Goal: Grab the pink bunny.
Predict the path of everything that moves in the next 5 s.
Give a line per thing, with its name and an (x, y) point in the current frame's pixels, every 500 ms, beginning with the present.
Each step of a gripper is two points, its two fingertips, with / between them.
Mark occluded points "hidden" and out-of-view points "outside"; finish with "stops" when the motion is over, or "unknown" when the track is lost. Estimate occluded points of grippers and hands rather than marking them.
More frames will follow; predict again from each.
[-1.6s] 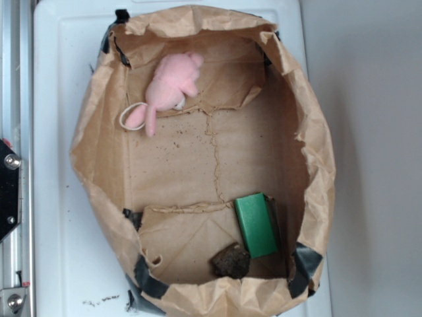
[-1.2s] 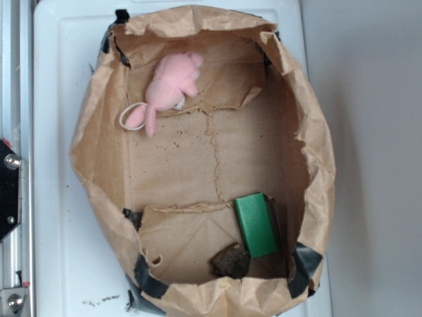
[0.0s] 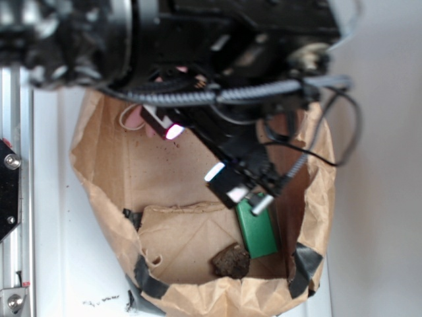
pink plush bunny: (167, 89) (167, 89) (167, 89) (167, 89) (167, 89) (167, 89) (167, 89) (171, 88) (182, 89) (194, 89) (196, 93)
black robot gripper: (174, 131)/(215, 172) (159, 125)/(196, 162) (155, 117)/(190, 150) (165, 107)/(199, 138) (156, 107)/(189, 139) (131, 112)/(163, 143) (79, 124)/(109, 154) (112, 105)/(143, 136) (189, 69)/(224, 100) (210, 65)/(244, 95) (220, 68)/(254, 96)

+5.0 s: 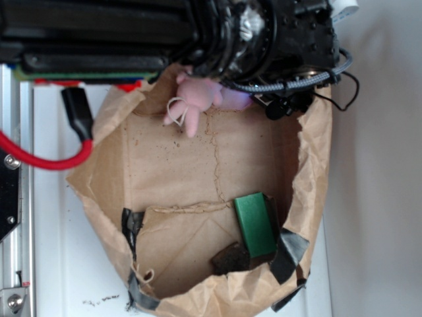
pink plush bunny: (196, 93) (182, 96) (173, 97) (171, 94) (171, 94) (171, 94) (171, 94) (170, 94) (170, 95) (171, 96) (167, 96)
black robot gripper: (220, 68)/(254, 96) (218, 76)/(252, 103) (207, 80)/(242, 108) (183, 78)/(221, 112) (167, 69)/(206, 105) (162, 65)/(200, 100) (164, 65)/(198, 98) (165, 69)/(194, 98) (165, 79)/(188, 103) (173, 82)/(188, 100) (173, 80)/(187, 100)

